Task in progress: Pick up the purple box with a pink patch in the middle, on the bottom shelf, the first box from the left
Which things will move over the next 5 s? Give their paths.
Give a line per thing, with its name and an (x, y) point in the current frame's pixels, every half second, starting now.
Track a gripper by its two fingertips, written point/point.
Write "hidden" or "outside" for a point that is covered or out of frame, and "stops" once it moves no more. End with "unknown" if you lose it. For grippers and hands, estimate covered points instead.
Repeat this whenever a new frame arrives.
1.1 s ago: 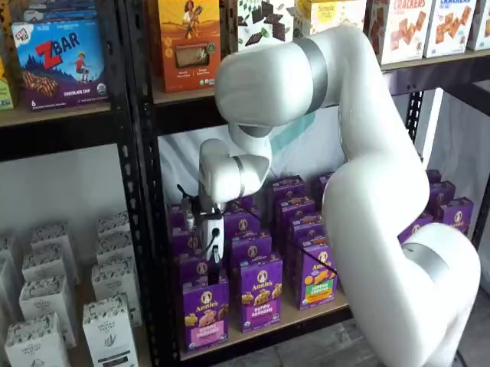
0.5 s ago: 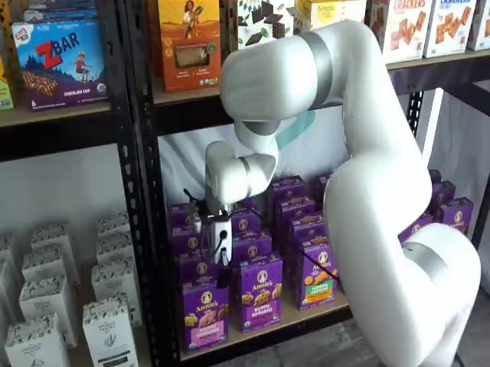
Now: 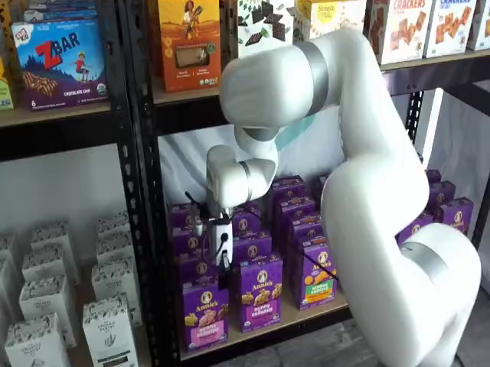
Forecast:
purple box with pink patch: (205, 315) (205, 315) (205, 315) (205, 315) (205, 316) (205, 316) (206, 317) (209, 319) (212, 320) (216, 320) (220, 317)
white robot gripper: (223, 289)/(215, 271) (223, 295)/(215, 277) (222, 301)/(214, 284) (220, 308)/(212, 291) (219, 308)/(213, 294) (219, 309)/(214, 297) (219, 309)/(215, 299) (221, 308)/(217, 298) (224, 307)/(220, 297) (228, 305)/(224, 295) (233, 301)/(228, 291)

